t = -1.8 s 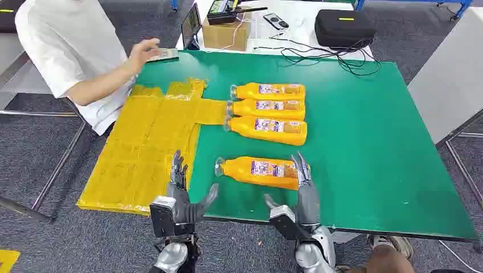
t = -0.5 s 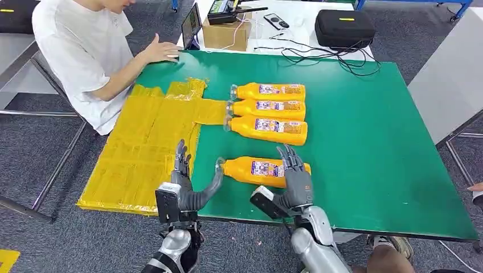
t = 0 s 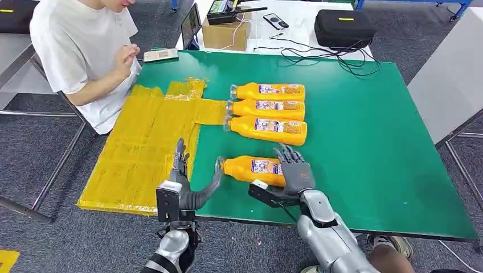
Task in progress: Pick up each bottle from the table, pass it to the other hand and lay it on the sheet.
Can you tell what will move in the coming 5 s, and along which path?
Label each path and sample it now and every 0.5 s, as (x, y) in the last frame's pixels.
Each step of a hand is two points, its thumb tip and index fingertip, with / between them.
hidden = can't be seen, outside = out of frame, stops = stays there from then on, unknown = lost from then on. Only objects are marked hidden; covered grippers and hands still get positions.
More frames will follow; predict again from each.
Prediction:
orange detergent bottle: (264, 171) (265, 166) (269, 158) (283, 139) (251, 153) (210, 178) (202, 182) (195, 181) (196, 157) (193, 142) (185, 149)
left robot hand: (220, 162)/(181, 138) (217, 167)/(179, 138) (216, 174)/(180, 139) (228, 185)/(199, 147) (238, 196)/(206, 156) (241, 202)/(209, 159) (235, 201)/(209, 155) (223, 198)/(200, 159) (211, 172)/(184, 142) (195, 157)/(183, 128) (189, 159)/(186, 134)
right robot hand: (262, 185)/(274, 148) (267, 178)/(275, 150) (272, 172)/(280, 150) (275, 162)/(298, 138) (252, 179)/(267, 149) (226, 204)/(225, 167) (224, 216)/(218, 169) (228, 226)/(215, 168) (226, 236)/(228, 163) (259, 223)/(275, 143) (276, 210)/(291, 134)
human hand (person in white shirt) on the left: (133, 45)/(140, 48) (136, 49)/(149, 53) (138, 50)/(156, 55) (135, 45)/(157, 50) (141, 43)/(166, 49) (148, 41)/(176, 50) (147, 40)/(172, 49) (146, 39)/(165, 47) stops

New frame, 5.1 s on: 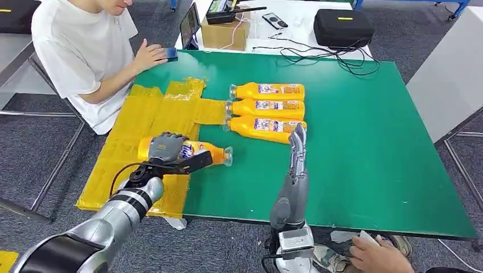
orange detergent bottle: (183, 152) (182, 153) (182, 153) (178, 148) (157, 123) (151, 103) stops
orange detergent bottle: (267, 130) (271, 137) (285, 172) (282, 190) (282, 190) (283, 189) (288, 182) (291, 177) (291, 178) (291, 179) (288, 172)
left robot hand: (189, 160)/(187, 136) (185, 166)/(185, 131) (189, 162)/(187, 125) (201, 137)/(186, 97) (196, 127)/(163, 79) (200, 150)/(165, 94) (203, 157)/(168, 98) (206, 164)/(172, 103) (208, 171)/(177, 108) (209, 179)/(182, 112) (212, 181)/(186, 115)
right robot hand: (278, 207)/(293, 133) (271, 204)/(278, 136) (272, 198)/(278, 137) (263, 201)/(269, 143) (239, 213)/(246, 162) (269, 202)/(282, 157) (272, 197)/(284, 156) (279, 195)/(291, 156) (292, 198)/(304, 158) (305, 200)/(318, 160) (309, 194)/(316, 159)
human hand (person in white shirt) on the left: (146, 39)/(165, 48) (233, 108)/(250, 108) (264, 156)/(283, 155) (238, 122)/(256, 120) (163, 121)/(177, 119) (151, 97)/(163, 95) (151, 97)/(164, 96) (150, 89)/(164, 91) (149, 69)/(165, 76) (148, 49)/(165, 61) (144, 48)/(154, 56)
second person's hand: (378, 237)/(353, 238) (407, 240)/(379, 239) (452, 238)/(420, 227) (468, 235)/(433, 243) outside outside outside outside outside outside outside

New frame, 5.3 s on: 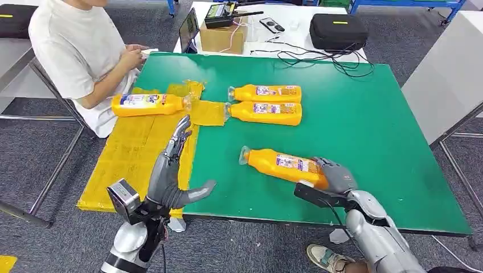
orange detergent bottle: (286, 167) (272, 169) (280, 155) (292, 140) (199, 185) (177, 197) (169, 187) (165, 171) (161, 154) (182, 146) (178, 148)
left robot hand: (214, 182)/(188, 116) (210, 186)/(183, 124) (208, 194)/(181, 138) (229, 218)/(203, 158) (238, 226)/(213, 169) (228, 218)/(202, 157) (220, 208)/(193, 154) (213, 198)/(191, 150) (205, 187)/(189, 146) (187, 167)/(174, 138) (174, 160)/(167, 136)
right robot hand: (309, 189)/(312, 158) (297, 198)/(299, 166) (293, 189)/(306, 154) (295, 177)/(318, 141) (232, 212)/(228, 167) (220, 221)/(203, 175) (217, 227)/(199, 175) (221, 234)/(200, 171) (224, 241)/(202, 168) (252, 225)/(244, 163) (264, 215)/(257, 159)
human hand (person in white shirt) on the left: (140, 50)/(146, 55) (119, 87)/(127, 90) (116, 41)/(122, 48) (121, 45)/(128, 52) (126, 77)/(131, 83) (128, 81)/(133, 87) (131, 77)/(136, 81) (133, 74)/(138, 79) (135, 71)/(140, 76) (135, 73)/(140, 77) (133, 79)/(138, 83)
human hand (person in white shirt) on the right: (143, 47)/(149, 50) outside outside outside outside outside outside outside (139, 60)/(146, 57) (141, 52)/(149, 50) (139, 47)/(148, 48)

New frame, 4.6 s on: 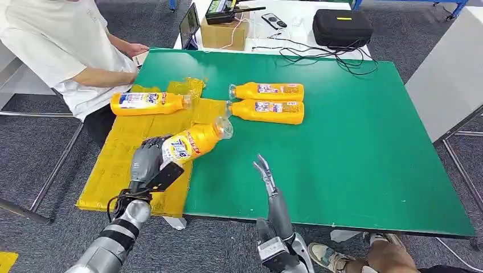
orange detergent bottle: (187, 145) (176, 149) (173, 152) (177, 153) (178, 153) (168, 145) (155, 134) (149, 130) stops
orange detergent bottle: (266, 112) (266, 112) (266, 112) (266, 112) (266, 112) (266, 134) (266, 162) (261, 171) (255, 168) stops
left robot hand: (183, 162)/(171, 136) (172, 160)/(166, 136) (163, 166)/(166, 133) (186, 154)/(180, 115) (189, 128)/(171, 91) (188, 147)/(161, 109) (188, 178)/(151, 137) (196, 188)/(157, 145) (207, 185)/(172, 141) (212, 187)/(179, 142) (209, 189)/(178, 144)
right robot hand: (259, 220)/(254, 162) (265, 213)/(257, 158) (272, 212)/(266, 158) (271, 209)/(263, 155) (263, 214)/(257, 159) (279, 206)/(280, 155) (301, 193)/(310, 150) (301, 188)/(311, 147) (286, 187)/(292, 146) (265, 187)/(267, 149) (265, 178)/(269, 146)
human hand (person in white shirt) on the left: (134, 73)/(140, 77) (133, 80)/(138, 84) (134, 59)/(142, 66) (126, 54)/(132, 59) (159, 131)/(173, 128) (191, 161)/(212, 151) (221, 174)/(249, 159) (230, 156)/(253, 145) (201, 119)/(212, 119) (98, 95)/(104, 105) (93, 83)/(106, 93)
human hand (person in white shirt) on the right: (142, 50)/(149, 48) (139, 47)/(147, 48) (140, 49)/(148, 50) (142, 51)/(149, 51) (141, 54)/(149, 51) (141, 56)/(148, 54) (140, 58)/(146, 58) (140, 58)/(146, 60) (139, 59)/(145, 60) (139, 61)/(144, 63) (139, 62)/(145, 64)
second person's hand: outside (385, 256)/(361, 253) (431, 240)/(397, 235) (470, 244)/(429, 230) outside outside (464, 175)/(474, 185) (460, 196)/(469, 196) (453, 224)/(464, 217) (447, 221)/(470, 239) (453, 208)/(465, 229)

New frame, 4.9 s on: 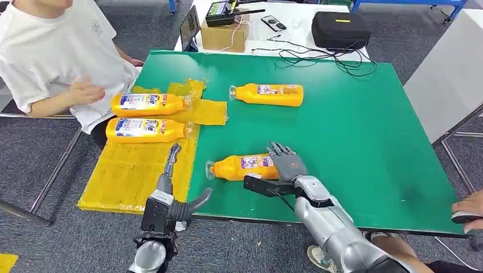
orange detergent bottle: (254, 167) (259, 156) (264, 145) (269, 134) (245, 146) (204, 169) (197, 178) (202, 179) (202, 179) (198, 171) (191, 159)
left robot hand: (210, 189)/(178, 144) (207, 189)/(175, 146) (203, 189)/(172, 149) (200, 189)/(169, 151) (225, 209)/(195, 163) (231, 211)/(194, 167) (226, 206)/(187, 167) (220, 204)/(185, 166) (219, 204)/(184, 165) (214, 196)/(181, 159) (203, 181)/(180, 147)
right robot hand: (264, 179)/(267, 147) (267, 174)/(274, 143) (269, 169)/(281, 139) (272, 164)/(288, 135) (246, 175)/(264, 142) (215, 198)/(223, 158) (208, 206)/(214, 166) (210, 207)/(219, 167) (211, 210)/(215, 159) (214, 208)/(217, 155) (232, 198)/(234, 149)
human hand (person in white shirt) on the left: (92, 81)/(105, 91) (99, 89)/(109, 99) (105, 98)/(112, 106) (112, 106)/(116, 113) (112, 103)/(117, 112) (112, 101)/(117, 111) (111, 104)/(116, 113) (110, 109)/(115, 115) (109, 102)/(114, 110) (109, 100)/(114, 108) (110, 104)/(115, 111)

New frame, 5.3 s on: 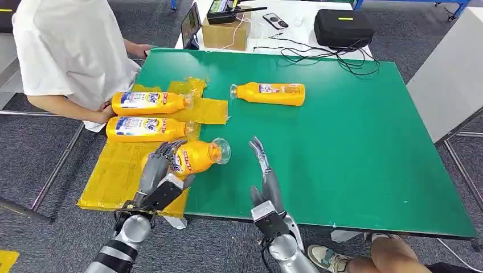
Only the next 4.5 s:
orange detergent bottle: (149, 130) (149, 130) (149, 130) (149, 130) (149, 130) (149, 130) (150, 125) (151, 120) stops
orange detergent bottle: (186, 158) (164, 167) (168, 158) (177, 171) (179, 174) (179, 174) (164, 159) (149, 143) (142, 138) (141, 138)
orange detergent bottle: (269, 93) (269, 93) (269, 93) (277, 101) (278, 175) (279, 179) (279, 178) (278, 176) (277, 173) (275, 167)
left robot hand: (193, 176)/(183, 141) (183, 181)/(176, 152) (185, 175)/(186, 142) (203, 199)/(198, 152) (203, 170)/(180, 112) (201, 168)/(171, 106) (199, 173)/(169, 115) (197, 178)/(168, 123) (198, 181)/(170, 128) (201, 184)/(178, 132)
right robot hand: (254, 188)/(251, 142) (274, 198)/(271, 148) (283, 198)/(279, 151) (287, 200)/(286, 153) (288, 202)/(287, 155) (249, 209)/(262, 162) (264, 202)/(276, 158) (279, 195)/(290, 155) (286, 190)/(295, 153) (289, 184)/(293, 154)
human hand (person in white shirt) on the left: (110, 107)/(115, 113) (110, 103)/(115, 110) (127, 52)/(136, 58) (252, 106)/(272, 97) (248, 175)/(270, 165) (193, 187)/(210, 173) (168, 163)/(182, 163) (142, 138)/(154, 153) (129, 115)/(138, 133) (121, 87)/(127, 96)
human hand (person in white shirt) on the right: (146, 51)/(152, 47) (172, 17)/(180, 9) (186, 12)/(195, 5) (185, 17)/(192, 5) (184, 15)/(190, 5) (184, 15)/(191, 5) (184, 15)/(191, 5) (184, 15)/(191, 6) (176, 23)/(183, 17) (156, 44)/(163, 41)

